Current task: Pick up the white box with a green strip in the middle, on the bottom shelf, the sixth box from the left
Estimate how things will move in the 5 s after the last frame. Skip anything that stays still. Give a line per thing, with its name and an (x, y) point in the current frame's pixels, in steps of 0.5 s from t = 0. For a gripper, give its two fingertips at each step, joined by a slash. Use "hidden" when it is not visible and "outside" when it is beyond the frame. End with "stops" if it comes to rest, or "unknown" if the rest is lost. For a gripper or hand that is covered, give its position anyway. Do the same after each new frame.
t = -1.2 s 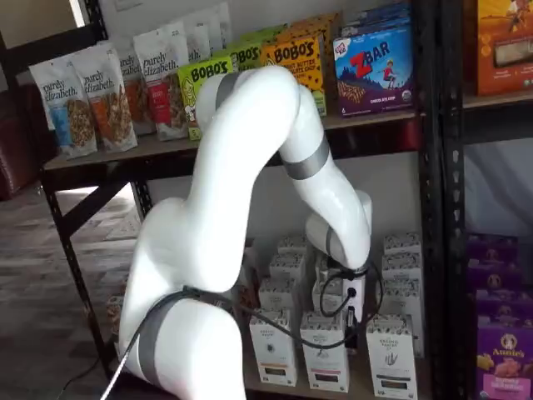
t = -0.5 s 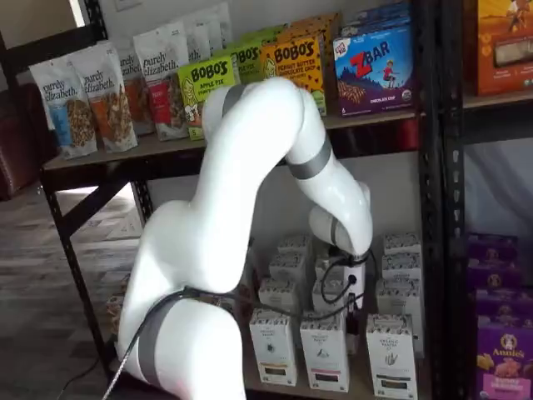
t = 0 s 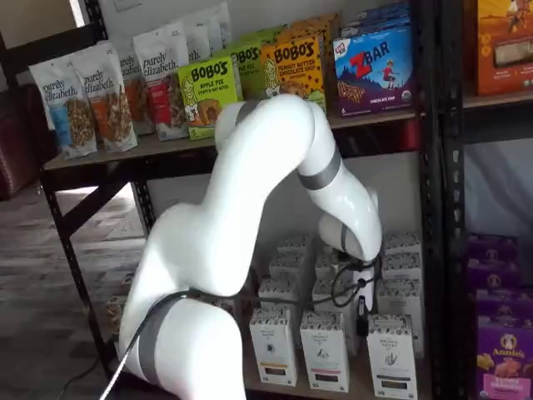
white box with green strip: (391, 357) (391, 357) (391, 357) (391, 357) (391, 357) (391, 357) (391, 357) (387, 358) (381, 363) (373, 367) (356, 360)
gripper: (362, 327)/(364, 299) (367, 329)/(369, 301) (373, 334)/(374, 308) (375, 340)/(376, 313) (377, 341)/(378, 315) (378, 339)/(378, 317) (378, 337)/(379, 319) (374, 339)/(374, 321) (368, 343)/(369, 327) (361, 346)/(362, 329) (346, 344)/(348, 327)

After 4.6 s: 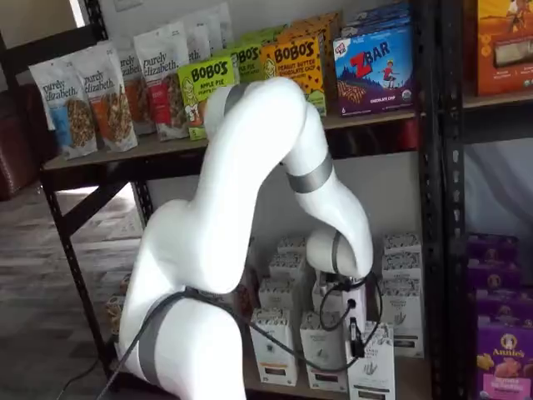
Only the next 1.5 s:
white box with green strip: (371, 367) (353, 358) (335, 345) (325, 335)
gripper: (358, 346)/(359, 329) (342, 341)/(344, 324) (322, 324)/(324, 306) (306, 309)/(310, 292)

